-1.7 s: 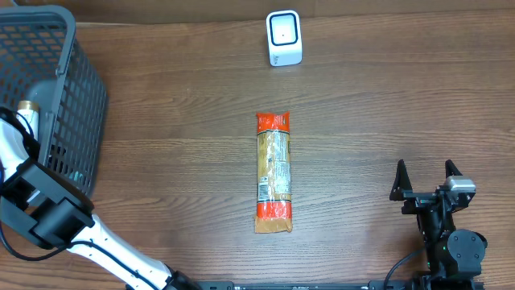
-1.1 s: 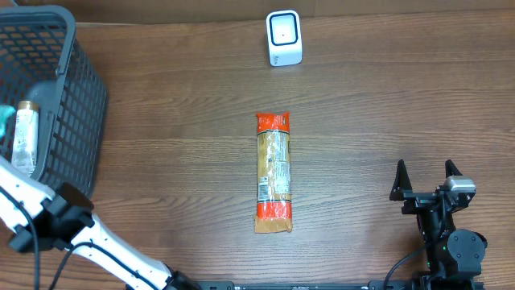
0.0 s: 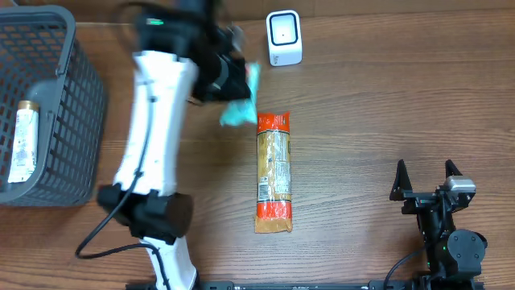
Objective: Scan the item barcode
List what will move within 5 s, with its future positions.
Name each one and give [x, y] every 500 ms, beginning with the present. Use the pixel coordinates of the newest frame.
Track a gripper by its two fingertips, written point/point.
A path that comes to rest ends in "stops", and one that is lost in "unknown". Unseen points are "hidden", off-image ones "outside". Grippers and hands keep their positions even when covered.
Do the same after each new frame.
teal packet: [242, 97] [247, 153] [242, 172] stops
small orange packet: [244, 74] hidden hidden [248, 139] stops
robot's left gripper: [242, 98]/[244, 98] [250, 163]/[251, 163] [231, 172]/[267, 170] [233, 165]/[271, 161] [215, 111]/[257, 105] [110, 79]/[155, 62] outside/[35, 73] outside/[33, 120] [18, 150]/[51, 135] [16, 152]/[48, 138] [31, 147]/[55, 136]

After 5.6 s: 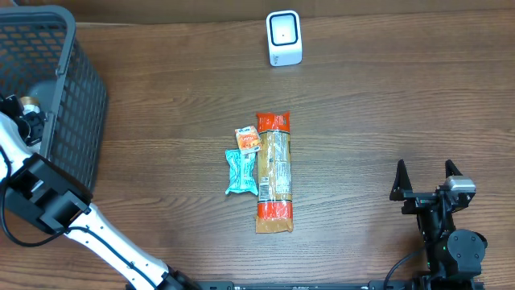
white tube with gold cap: [31, 139] [44, 135] [50, 134] [53, 133] [53, 134] [34, 116] [52, 133] [59, 133] stops
robot's left gripper: [24, 146]/[52, 132] [37, 141]/[61, 128] [47, 137]/[62, 129] [49, 135]/[61, 128] [52, 136]/[60, 130] outside outside outside/[16, 84] [20, 128]/[48, 105] [40, 125]/[58, 110] [50, 121]/[56, 116]

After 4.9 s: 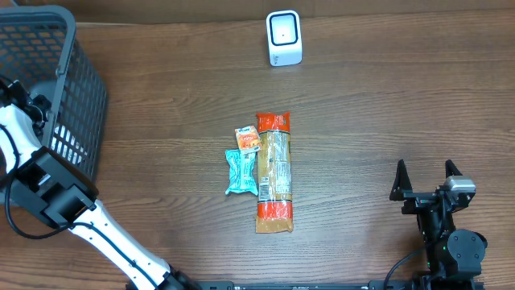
white tube with gold cap: [61, 134] [41, 130] [22, 126] [86, 134] [153, 149] [192, 170] [208, 179] stops
robot's left gripper: [49, 121]/[55, 116] [11, 93]/[19, 88] outside [72, 96]/[81, 91] [163, 124]/[170, 122] [206, 153]/[212, 153] [194, 159]/[227, 156] [173, 110]/[212, 107] [151, 98]/[192, 93] stops

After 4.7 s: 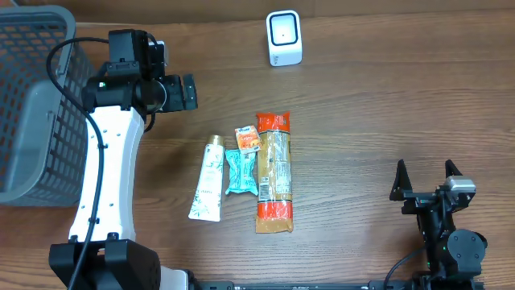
robot's right gripper: [401, 163]/[446, 162] [401, 163]/[446, 162] [401, 163]/[446, 162] [401, 162]/[447, 161] [400, 162]/[442, 162] [434, 148]/[487, 147] [410, 115]/[459, 117] [344, 125]/[359, 124] [262, 147]/[280, 136] [238, 139]/[256, 128] [239, 145]/[257, 137]

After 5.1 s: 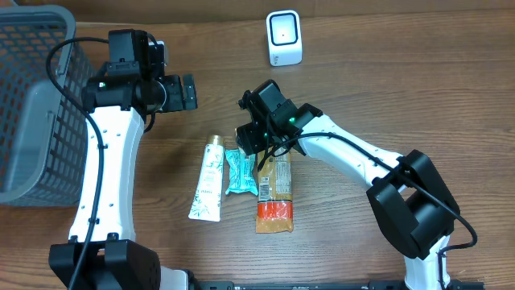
robot's right gripper: [238, 143]/[256, 136] [241, 145]/[258, 138] [243, 142]/[259, 138] [241, 143]/[256, 141] [234, 134]/[250, 132] [243, 135]/[260, 133] [245, 139]/[259, 139] [245, 142]/[255, 142] [251, 142]/[251, 142] [286, 129]/[286, 129] [326, 133]/[326, 133]

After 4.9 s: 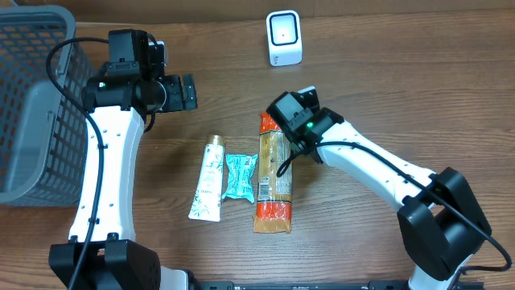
small orange packet: hidden [334, 125] [331, 130] [330, 131] [327, 130] hidden hidden hidden [322, 142] stops
robot's right gripper: [320, 131]/[320, 131] [337, 134]/[337, 134] [335, 140]/[335, 140] [328, 143]/[337, 140] [322, 140]/[331, 137] [315, 143]/[325, 140] [310, 137]/[320, 134] [301, 118]/[341, 111] [321, 119]/[359, 122] [309, 137]/[341, 137] [314, 135]/[336, 135]

